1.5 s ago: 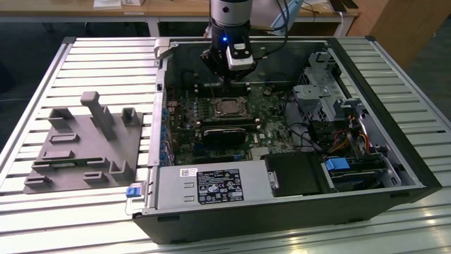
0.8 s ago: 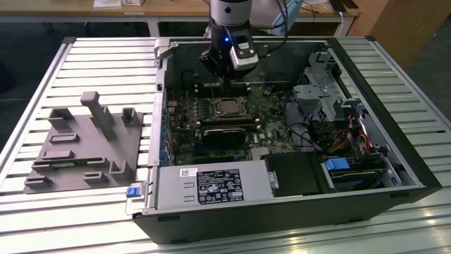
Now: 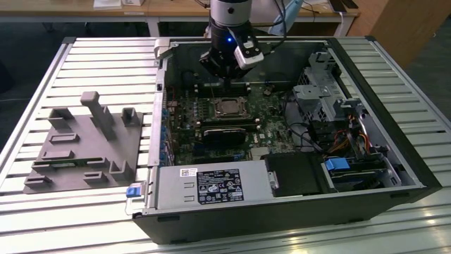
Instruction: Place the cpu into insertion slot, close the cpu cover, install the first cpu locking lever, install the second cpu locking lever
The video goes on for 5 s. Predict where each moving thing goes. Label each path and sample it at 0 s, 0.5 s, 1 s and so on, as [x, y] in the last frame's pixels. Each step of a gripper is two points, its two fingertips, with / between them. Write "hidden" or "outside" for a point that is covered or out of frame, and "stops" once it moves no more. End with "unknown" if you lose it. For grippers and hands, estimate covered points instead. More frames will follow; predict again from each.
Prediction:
gripper: [227, 93]/[227, 93] [226, 93]/[225, 93] [222, 93]/[222, 93] [219, 93]/[219, 93] [216, 93]/[216, 93] [213, 93]/[213, 93] [210, 93]/[210, 93] [208, 94]/[208, 94] stops

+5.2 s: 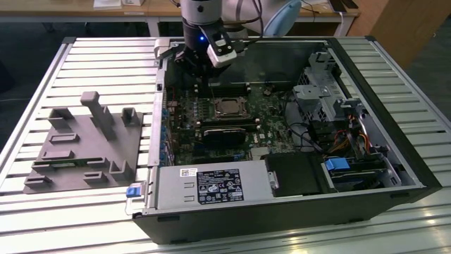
metal CPU locking lever: [212, 90] [212, 90] [212, 90] [212, 90] [213, 90] [213, 90] [214, 90] [214, 90] [216, 90] [219, 90] [223, 91]
gripper: [206, 92]/[206, 92] [206, 91]/[206, 91] [206, 90]/[206, 90] [206, 89]/[205, 89] [206, 88]/[205, 88] [207, 88]/[206, 88] [209, 88]/[208, 88] [211, 88]/[211, 88] [214, 88]/[214, 88] [218, 88]/[217, 88] [219, 88]/[219, 88]

